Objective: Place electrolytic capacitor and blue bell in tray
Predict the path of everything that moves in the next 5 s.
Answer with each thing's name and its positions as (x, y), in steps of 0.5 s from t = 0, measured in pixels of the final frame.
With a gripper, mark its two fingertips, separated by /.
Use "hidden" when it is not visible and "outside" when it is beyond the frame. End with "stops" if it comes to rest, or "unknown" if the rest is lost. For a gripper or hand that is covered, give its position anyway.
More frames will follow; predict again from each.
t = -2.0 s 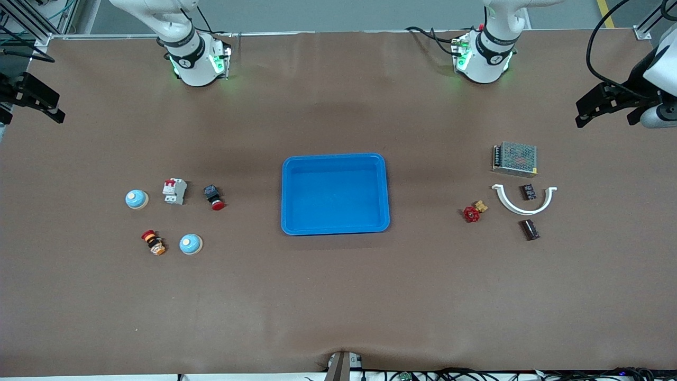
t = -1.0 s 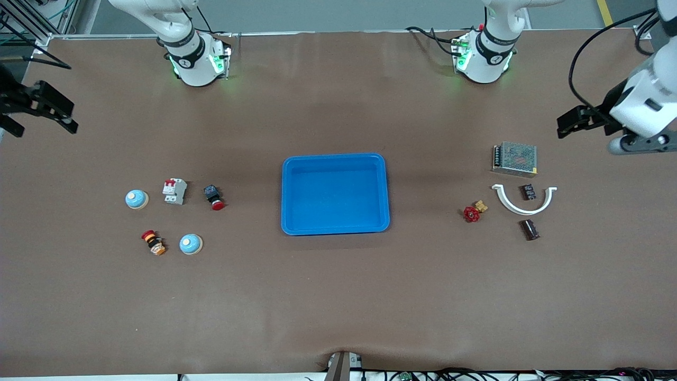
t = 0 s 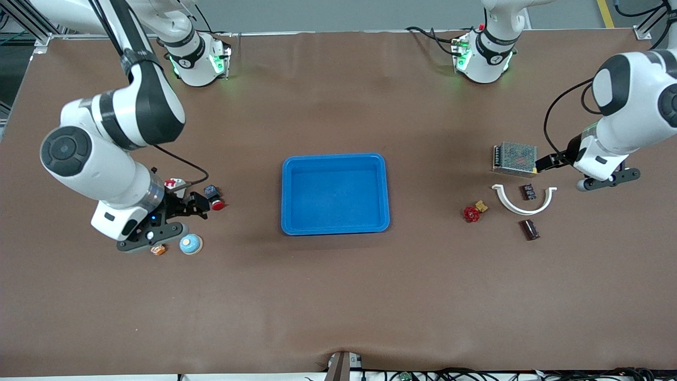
short black electrolytic capacitor: (528, 192) (528, 192) (528, 192) (528, 192) (528, 192) (528, 192) (528, 192) (527, 194) (520, 197) (480, 196) (423, 182)
robot's left gripper: (539, 169)/(570, 162) (529, 181)/(555, 174) (522, 191)/(540, 185) (528, 192)/(544, 188) (529, 192)/(545, 188) (525, 194)/(540, 188) (522, 196)/(534, 192) (522, 199)/(531, 196) (515, 200)/(524, 197) (476, 199)/(485, 194) (424, 184)/(432, 178)
robot's right gripper: (168, 227)/(204, 216) (172, 231)/(207, 220) (176, 245)/(209, 234) (158, 256)/(186, 238) (167, 259)/(192, 240) (172, 260)/(196, 241) (172, 258)/(195, 239) (175, 255)/(198, 237) (177, 255)/(199, 237) (181, 254)/(197, 241) (182, 251)/(199, 239)

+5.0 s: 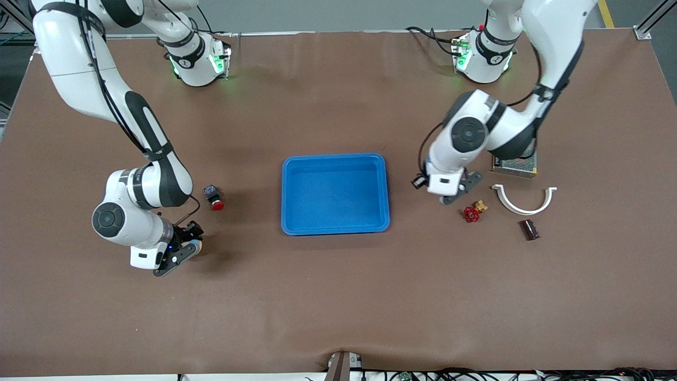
light blue bell: (190, 246) (220, 234) (265, 216) (294, 200) (303, 192) (307, 187) (310, 182) stops
short black electrolytic capacitor: (420, 181) (378, 179) (369, 182) (367, 184) (368, 182) (369, 178) stops
robot's left gripper: (420, 183)/(428, 177) (379, 177)/(386, 169) (365, 178)/(369, 170) (366, 180)/(369, 171) (367, 198)/(374, 173) (390, 218)/(397, 190) (440, 229)/(449, 201) (483, 239)/(490, 210) (507, 238)/(517, 211) (526, 234)/(541, 210) (525, 229)/(537, 217)
robot's right gripper: (182, 251)/(199, 238) (210, 234)/(230, 226) (260, 211)/(281, 207) (281, 197)/(302, 194) (292, 187)/(312, 185) (299, 181)/(318, 179) (300, 181)/(318, 179) (302, 180)/(321, 178) (298, 180)/(324, 176) (284, 155)/(313, 151) (221, 143)/(253, 131)

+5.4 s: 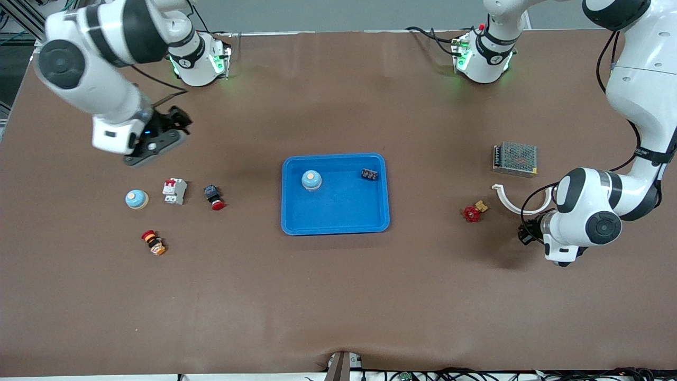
light blue bell: (136, 199) (136, 199) (136, 199) (136, 199) (136, 199) (136, 199) (136, 199) (136, 200) (137, 201) (131, 206) (177, 207)
long dark brown electrolytic capacitor: (529, 230) (528, 235) (511, 242) (482, 240) (452, 235) (416, 222) (384, 211) (370, 211) stops
robot's left gripper: (522, 229)/(529, 223) (522, 233)/(529, 227) (505, 242)/(511, 235) (477, 240)/(482, 232) (446, 233)/(450, 224) (412, 219)/(415, 210) (381, 210)/(384, 200) (365, 210)/(368, 202) (362, 211)/(366, 203) (361, 220)/(368, 201) (372, 237)/(384, 211)
robot's right gripper: (153, 151)/(184, 133) (103, 174)/(131, 153) (95, 196)/(118, 175) (107, 202)/(128, 181) (118, 207)/(139, 187) (123, 209)/(144, 190) (125, 209)/(145, 190) (129, 207)/(143, 194) (131, 207)/(145, 194) (122, 212)/(137, 197) (165, 209)/(185, 198)

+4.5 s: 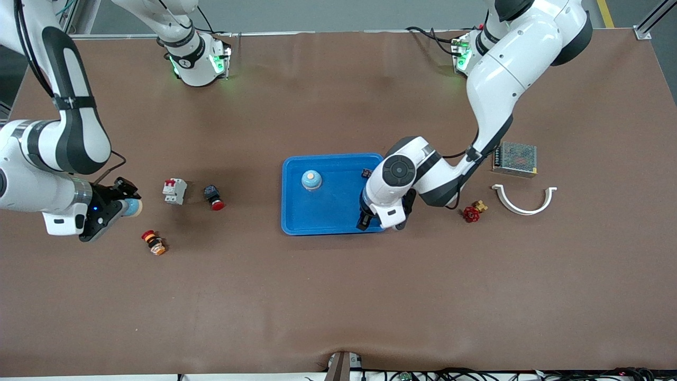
light blue bell: (130, 206) (180, 207) (229, 207) (280, 210) (301, 214) (308, 212) (311, 207) stops
robot's left gripper: (361, 222)/(369, 202) (373, 237)/(385, 211) (404, 233)/(423, 208) (476, 223)/(503, 199) (525, 209)/(560, 190) (554, 190)/(594, 175) (588, 160)/(632, 148) (608, 136)/(655, 127) (601, 126)/(647, 119) (594, 124)/(641, 118) (580, 124)/(627, 120)
robot's right gripper: (122, 212)/(138, 197) (168, 209)/(188, 198) (218, 206)/(240, 201) (273, 206)/(295, 204) (296, 211)/(315, 210) (299, 209)/(317, 208) (304, 205)/(322, 203) (303, 206)/(322, 204) (297, 202)/(324, 200) (272, 164)/(304, 161) (244, 127)/(279, 122)

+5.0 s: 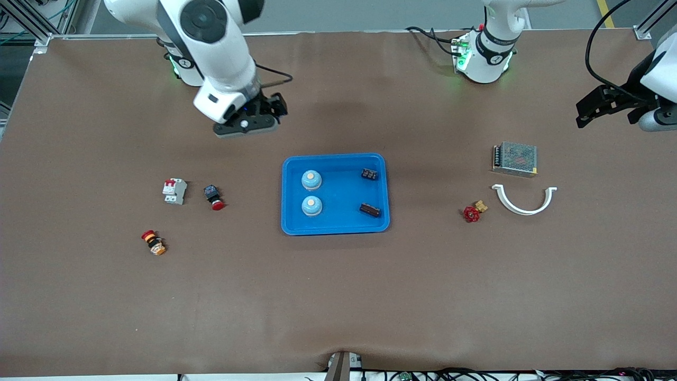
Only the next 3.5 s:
robot's left gripper: (580, 125)/(626, 121) (563, 130)/(609, 128) (563, 127)/(609, 126) (563, 127)/(609, 125) (563, 125)/(610, 124) (564, 121)/(610, 119) stops
robot's right gripper: (241, 126)/(276, 120) (144, 107)/(183, 98) (59, 106)/(101, 103) (18, 123)/(65, 122) (19, 147)/(65, 147) outside/(42, 151) outside/(35, 151) outside/(36, 151)

